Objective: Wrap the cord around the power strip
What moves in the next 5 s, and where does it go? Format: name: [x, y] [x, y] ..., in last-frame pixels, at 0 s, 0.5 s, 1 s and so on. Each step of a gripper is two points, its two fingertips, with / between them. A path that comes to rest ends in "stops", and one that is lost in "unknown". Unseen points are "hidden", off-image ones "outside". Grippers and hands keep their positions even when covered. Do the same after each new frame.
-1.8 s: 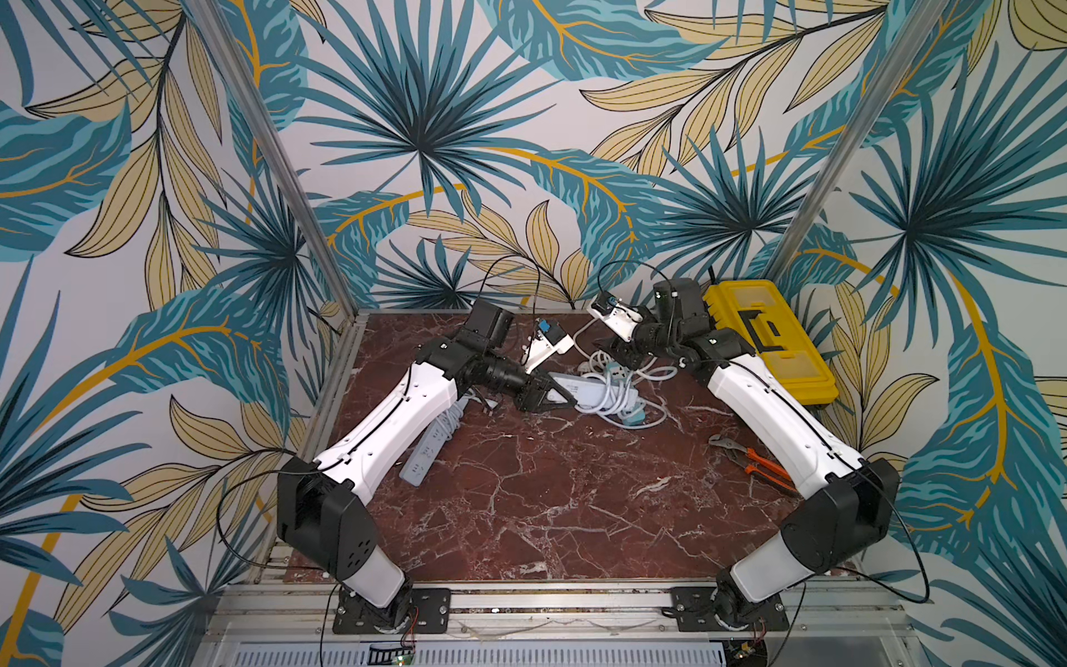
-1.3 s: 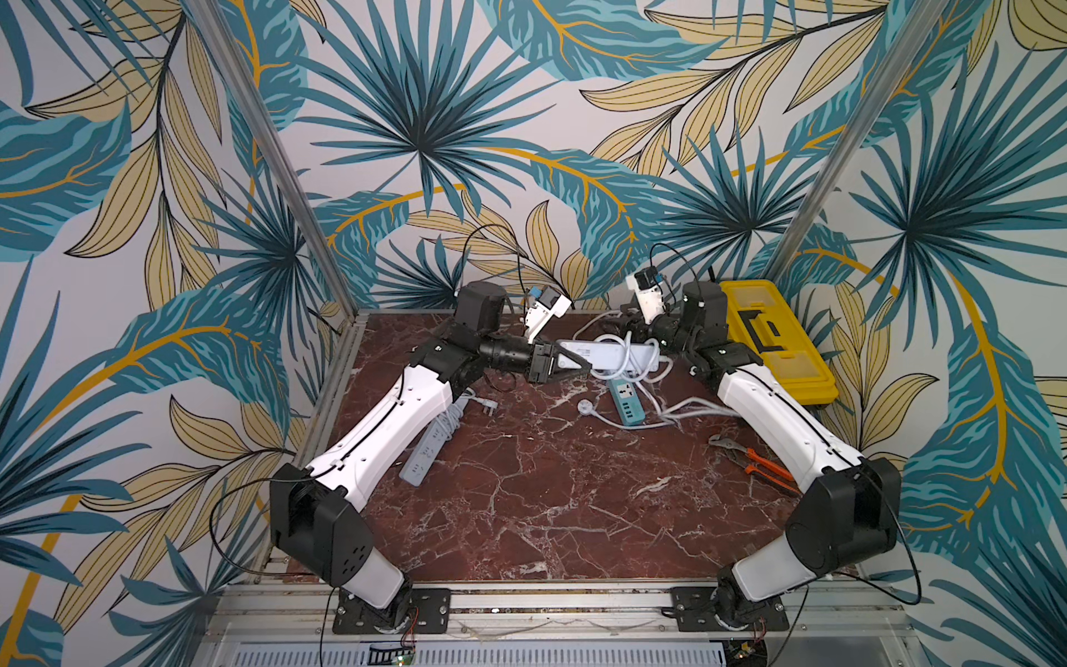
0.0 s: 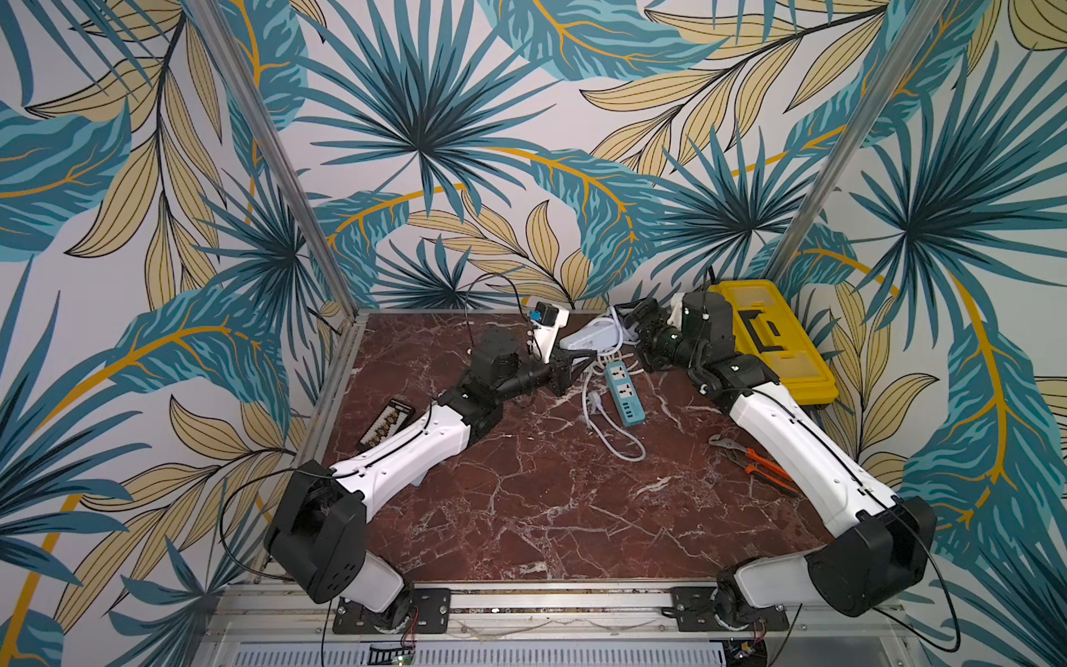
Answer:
grey power strip with grey cord: [595, 339] [598, 349] [592, 353] [582, 333] [583, 318] [537, 289] [524, 297] [574, 357] [600, 375] [593, 341] [554, 299]
robot's left gripper: [587, 349]/[595, 354] [569, 356]/[584, 365] [577, 369]/[590, 376] [572, 369]/[581, 372] [570, 350]/[579, 352] [552, 333]/[561, 335] [501, 316]/[511, 318] [544, 394]/[549, 404] [578, 397]/[580, 409] [577, 366]/[582, 377] [525, 321]/[535, 326]
robot's right gripper: [614, 309]/[628, 339] [614, 312]/[624, 329] [601, 316]/[613, 331] [593, 311]/[617, 330] [571, 400]/[599, 396] [567, 371]/[569, 370] [591, 379]/[592, 377] [601, 332]/[602, 330] [588, 344]/[598, 328] [587, 359]/[602, 349] [618, 372]/[620, 371]

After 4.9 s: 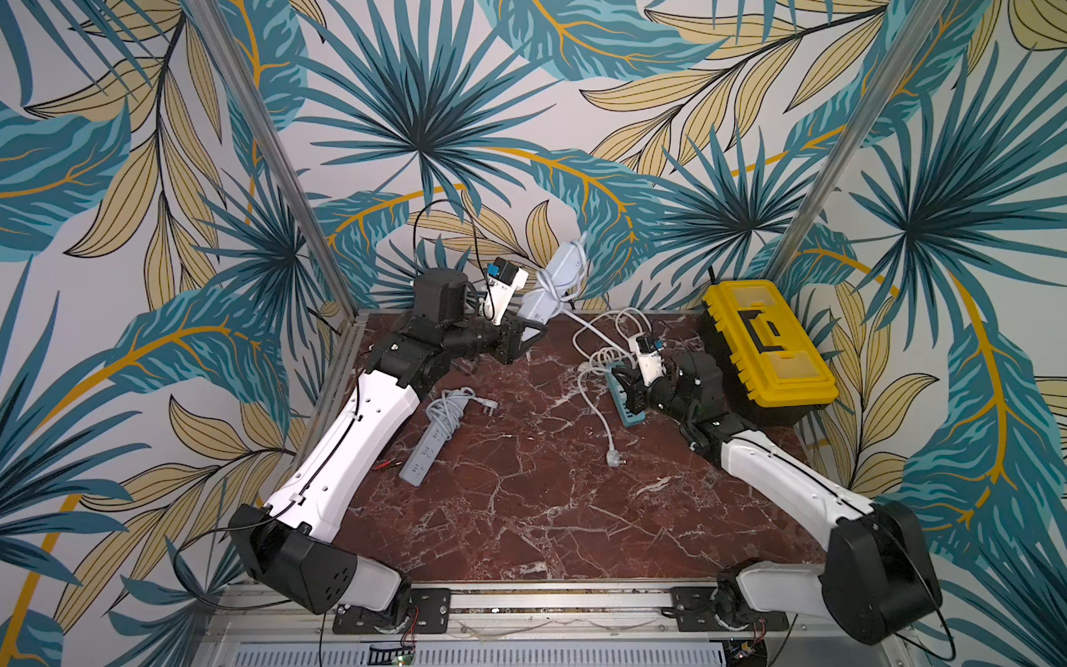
grey power strip with grey cord: [552, 290] [560, 337] [590, 414] [600, 414] [618, 405] [618, 366] [597, 305] [540, 292] [584, 407] [620, 407] [625, 364]
robot's left gripper: [535, 324]/[544, 329] [532, 361]/[541, 368] [555, 433]/[561, 442] [568, 441]/[572, 450] [590, 427]/[592, 436] [596, 403]/[599, 413] [576, 338]/[584, 343] [517, 321]/[528, 327] [552, 424]/[557, 434] [588, 425]/[590, 437] [594, 389]/[598, 401]
robot's right gripper: [613, 370]/[615, 369] [626, 370]/[627, 367] [620, 330]/[621, 327] [611, 329]/[612, 327] [592, 336]/[602, 322] [589, 356]/[605, 345] [583, 372]/[586, 371] [606, 393]/[607, 391] [609, 339]/[610, 337] [589, 352]/[597, 338] [581, 346]/[584, 343]

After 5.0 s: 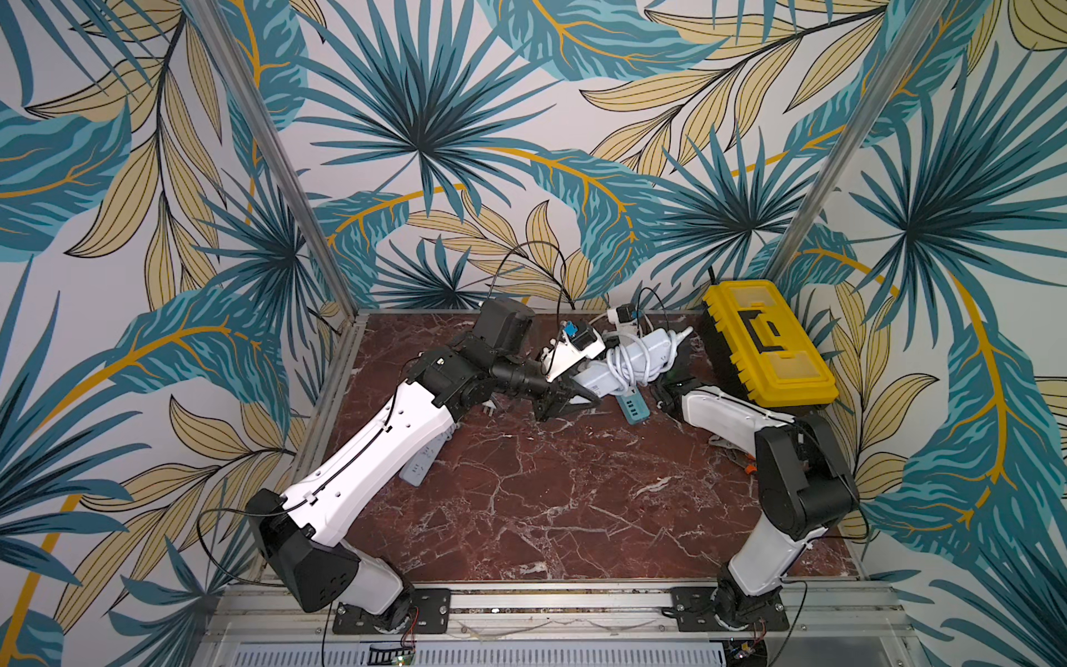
grey power strip with grey cord: [625, 364] [578, 357] [563, 400] [546, 421] [530, 434] [522, 450] stops
robot's left gripper: [594, 389]/[598, 400] [532, 349]/[542, 356] [540, 426]/[548, 435] [517, 442]/[526, 447] [514, 457]/[523, 461] [506, 454]/[527, 460] [497, 438]/[520, 444] [471, 396]/[504, 406] [484, 361]/[525, 373] [483, 362]/[522, 376] [514, 364]/[544, 369]
robot's right gripper: [581, 346]/[584, 343] [582, 393]/[585, 391] [593, 371]/[594, 366] [547, 377]/[552, 364] [528, 396]/[539, 381] [512, 418]/[525, 404] [506, 416]/[524, 399] [545, 376]/[571, 363] [611, 374]/[640, 365] [605, 379]/[623, 373] [619, 375]/[638, 379]

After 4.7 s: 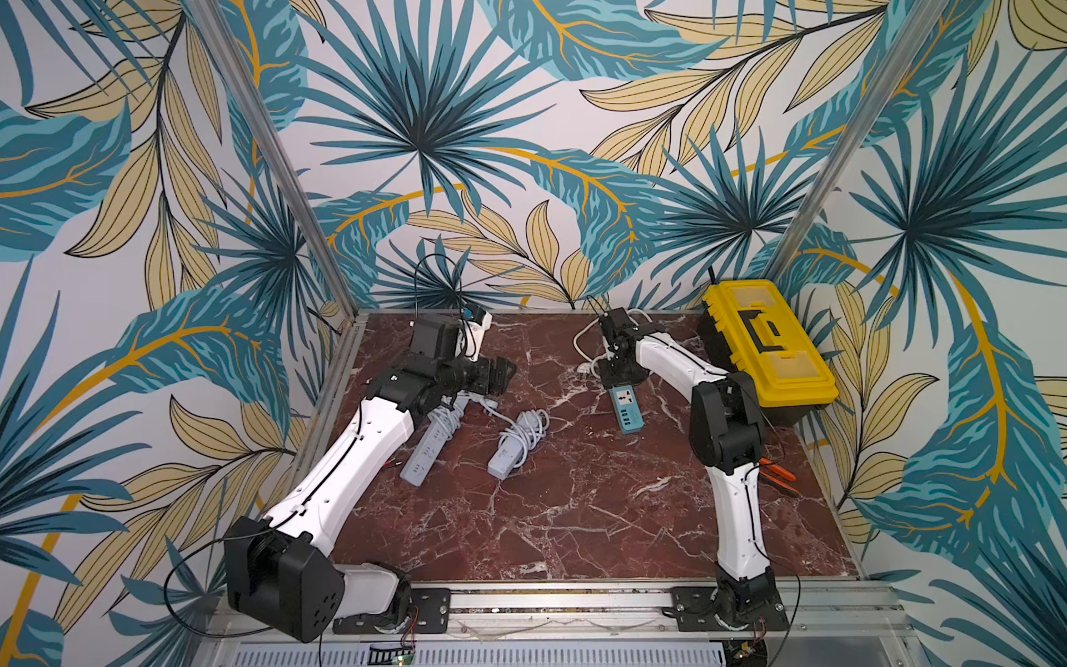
teal power strip with white cord: [625, 404] [622, 410] [618, 404] [620, 399] [643, 343] [663, 289] [646, 294] [634, 292] [591, 305] [543, 330] [552, 368]
robot's left gripper: [479, 360]/[513, 368] [564, 404]/[599, 411] [599, 429]/[615, 432] [615, 418]/[627, 419] [605, 346]/[617, 348] [650, 323]/[660, 330] [624, 320]/[635, 326] [623, 324]/[634, 329] [606, 332]/[617, 336] [524, 380]/[535, 379] [577, 370]/[587, 371]
robot's right gripper: [607, 383]/[625, 380] [630, 367]/[647, 380] [626, 368]/[639, 384] [626, 362]/[639, 377] [676, 333]/[706, 348] [636, 342]/[668, 348] [630, 332]/[664, 338] [643, 375]/[673, 377] [653, 387]/[655, 387] [713, 332]/[715, 333] [684, 309]/[685, 311]

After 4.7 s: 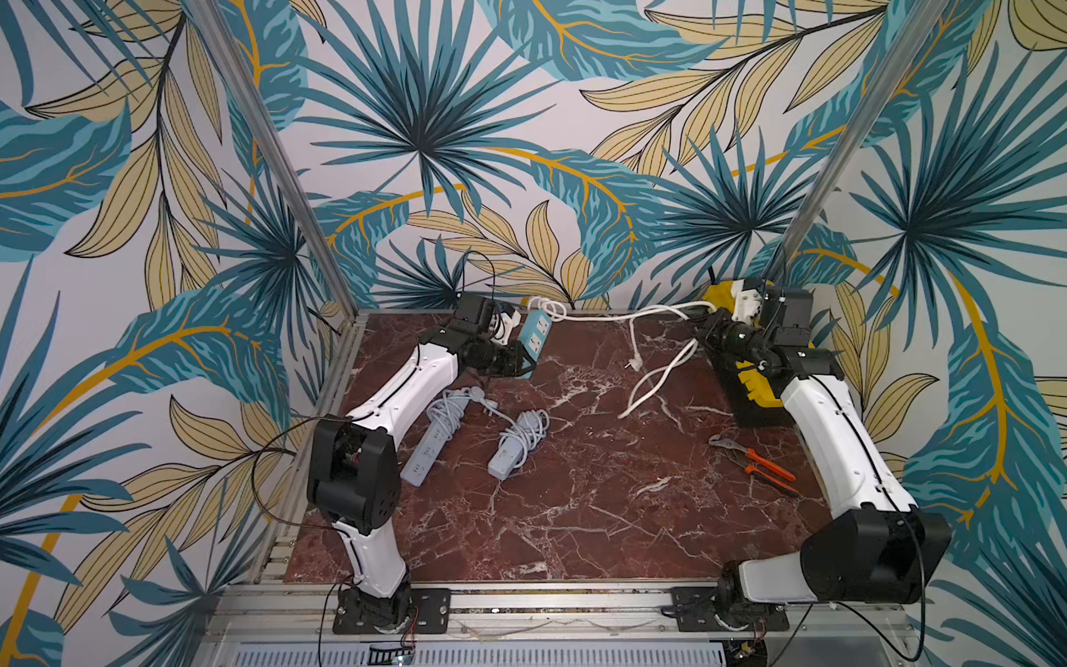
teal power strip with white cord: [532, 342] [565, 385] [593, 419] [539, 330] [541, 324] [603, 349] [615, 357] [604, 365] [592, 374] [596, 371] [591, 359]
robot's left gripper: [525, 367]/[535, 366] [588, 383]/[598, 384] [577, 443]/[587, 446] [527, 354]/[537, 354] [514, 335]/[525, 335] [579, 354]/[589, 358] [594, 364]/[604, 369] [591, 382]/[602, 388] [571, 380]/[582, 385] [577, 382]/[588, 388] [580, 381]/[590, 386]
robot's right gripper: [687, 322]/[688, 323] [688, 319]/[688, 320] [699, 284]/[700, 285] [741, 308]/[742, 310] [736, 370]/[738, 372] [709, 374]/[734, 387] [667, 345]/[688, 353] [670, 344]/[672, 344] [659, 339]/[676, 351] [643, 357]/[647, 359] [641, 296]/[640, 299]

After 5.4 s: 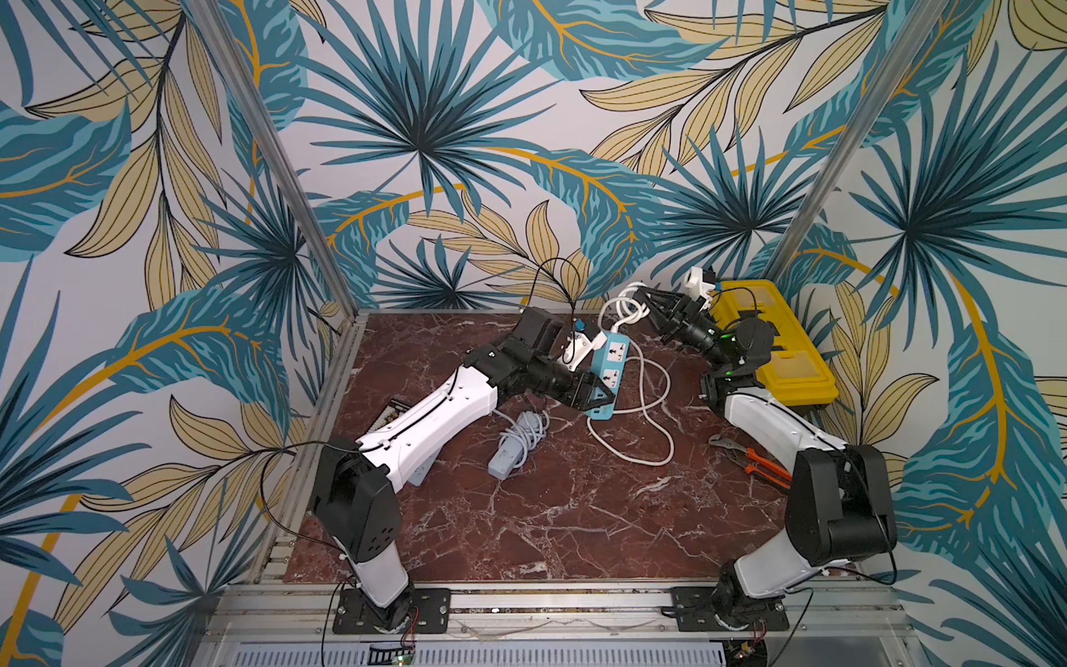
teal power strip with white cord: [609, 375] [595, 382] [600, 409] [603, 442] [592, 465] [595, 468] [594, 467] [595, 454] [528, 397] [497, 348] [551, 345]
robot's left gripper: [599, 393]/[614, 400] [595, 386]/[605, 390] [599, 411]/[607, 420] [598, 445]/[604, 458] [584, 466]/[589, 478] [587, 469]/[592, 482] [587, 468]/[591, 481] [588, 457]/[594, 469] [563, 398]/[573, 404] [461, 362]/[473, 363] [553, 340]/[564, 344]
robot's right gripper: [639, 289]/[637, 291] [634, 312]/[632, 324] [654, 350]/[676, 352] [627, 371]/[651, 365] [630, 383]/[656, 383] [628, 382]/[654, 388] [613, 411]/[630, 414] [615, 372]/[617, 373] [678, 334]/[680, 334] [737, 350]/[739, 351] [699, 388]/[724, 403]

